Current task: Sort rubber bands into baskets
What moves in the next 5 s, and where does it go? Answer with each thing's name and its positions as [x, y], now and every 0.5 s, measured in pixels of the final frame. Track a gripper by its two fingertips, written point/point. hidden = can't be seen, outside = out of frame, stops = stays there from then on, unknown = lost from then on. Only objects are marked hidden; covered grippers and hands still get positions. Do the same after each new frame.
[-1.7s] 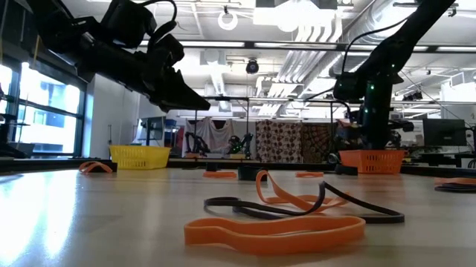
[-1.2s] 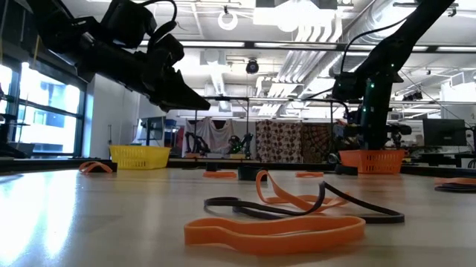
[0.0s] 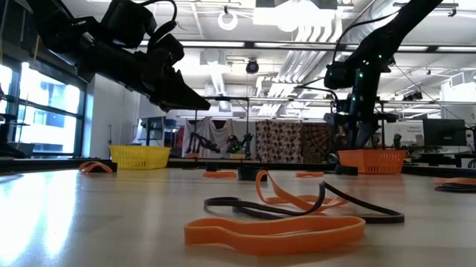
thin orange rubber band: [302, 192] [302, 192] [302, 192] [302, 192] [302, 192] [302, 192] [302, 192] [303, 193] [304, 193] [300, 185] [285, 152]
robot's left gripper: [210, 107]/[210, 107] [209, 110]/[209, 110] [206, 113]/[206, 113] [203, 98]/[203, 98] [180, 81]/[180, 81] [184, 86]/[184, 86] [246, 111]/[243, 111] [262, 143]/[250, 143] [284, 181]/[275, 186] [273, 189]/[273, 189] [279, 121]/[279, 121]
robot's right gripper: [351, 149]/[359, 148] [332, 128]/[332, 128] [301, 111]/[301, 111] [296, 103]/[296, 103] [297, 101]/[297, 101] [296, 99]/[296, 99] [297, 95]/[297, 95] [295, 92]/[295, 92] [293, 89]/[293, 89] [293, 88]/[293, 88] [298, 81]/[298, 81]

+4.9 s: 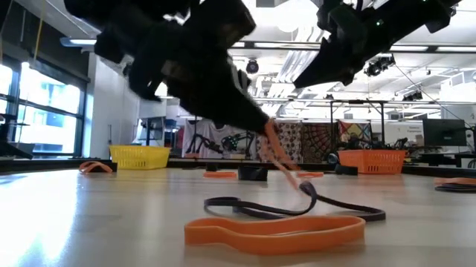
thin orange rubber band: [284, 156] [289, 135] [295, 114] [300, 92] [312, 87] hidden hidden hidden hidden hidden hidden
robot's left gripper: [276, 131]/[276, 131] [273, 112]/[274, 112] [278, 103]/[278, 103] [282, 93]/[282, 92] [280, 98]/[283, 92] [281, 94]/[283, 84] stops
robot's right gripper: [296, 84]/[296, 84] [307, 90]/[306, 93] [304, 104]/[302, 107] [299, 117]/[299, 117] [306, 104]/[306, 104] [386, 100]/[385, 100] outside outside outside outside outside

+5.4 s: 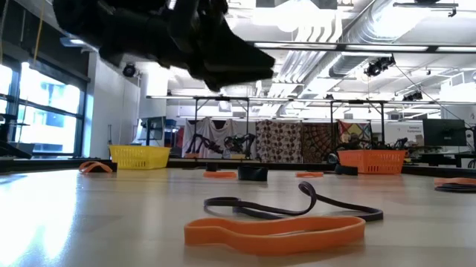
thin black rubber band: [323, 171] [323, 171] [323, 171] [323, 171] [323, 171] [323, 171] [323, 171] [305, 160] [276, 141] [248, 122] [238, 112]
robot's left gripper: [272, 71]/[273, 62] [248, 68]/[247, 59] [232, 76]/[231, 70] [231, 75]/[231, 73] [220, 80]/[220, 80] [220, 82]/[220, 82] [219, 84]/[219, 84] [219, 85]/[219, 85] [217, 105]/[218, 103] [221, 105]/[226, 101] [227, 100]/[232, 95]
robot's right gripper: outside [455, 114]/[455, 114] [322, 144]/[322, 144] [297, 136]/[297, 136] [313, 147]/[314, 148] [314, 156]/[320, 157] [311, 173]/[316, 172] [307, 166]/[307, 166] [271, 136]/[271, 136] [244, 109]/[244, 109] [236, 96]/[236, 96]

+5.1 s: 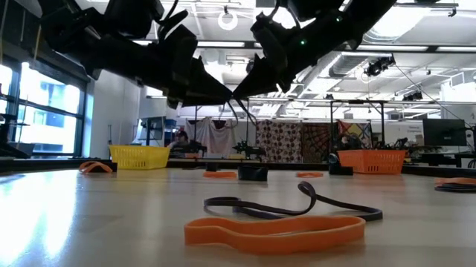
thin black rubber band: [237, 111] [236, 112] [216, 113] [182, 109] [150, 126] hidden hidden hidden hidden hidden hidden
robot's left gripper: [226, 101]/[231, 96] [228, 99]/[229, 99] [225, 98]/[225, 98] [175, 89]/[175, 89] [145, 109]/[145, 109] [146, 135]/[146, 135] [145, 144]/[147, 144] [144, 142]/[150, 142] [152, 114]/[158, 115] [158, 92]/[160, 89] [138, 90]/[132, 84]
robot's right gripper: [235, 95]/[235, 95] [235, 94]/[235, 94] [236, 92]/[241, 94] [240, 98]/[246, 99] [240, 98]/[246, 99] [240, 99]/[246, 100] [240, 98]/[246, 100] [240, 99]/[246, 100] [241, 99]/[247, 100] [243, 103]/[248, 103] [243, 103]/[248, 104]

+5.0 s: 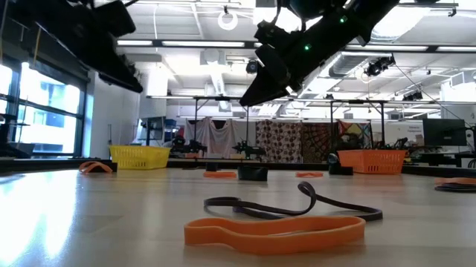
orange rubber band: hidden hidden hidden hidden hidden hidden hidden [145, 128] [213, 90] [235, 79] [239, 78]
robot's left gripper: [141, 90]/[136, 84] [88, 77]/[67, 65] [27, 101]/outside outside outside outside outside [139, 120]/[139, 120] [211, 90]/[211, 90] [228, 73]/[228, 73] [233, 65]/[233, 65]
robot's right gripper: [243, 103]/[248, 104] [243, 103]/[248, 104] [243, 103]/[248, 104] [243, 103]/[248, 104] [243, 103]/[248, 104] [243, 103]/[248, 104] [241, 102]/[247, 104] [230, 81]/[234, 83] [232, 74]/[237, 76] [237, 78]/[243, 77] [240, 81]/[242, 81]

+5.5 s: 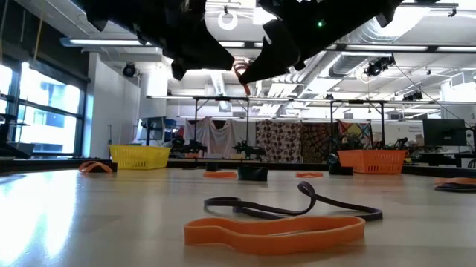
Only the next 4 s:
orange rubber band: [243, 76] [298, 68] hidden hidden hidden hidden hidden hidden hidden
robot's right gripper: [242, 80]/[242, 80] [285, 73]/[285, 73] [417, 63]/[417, 63] outside outside outside outside outside outside

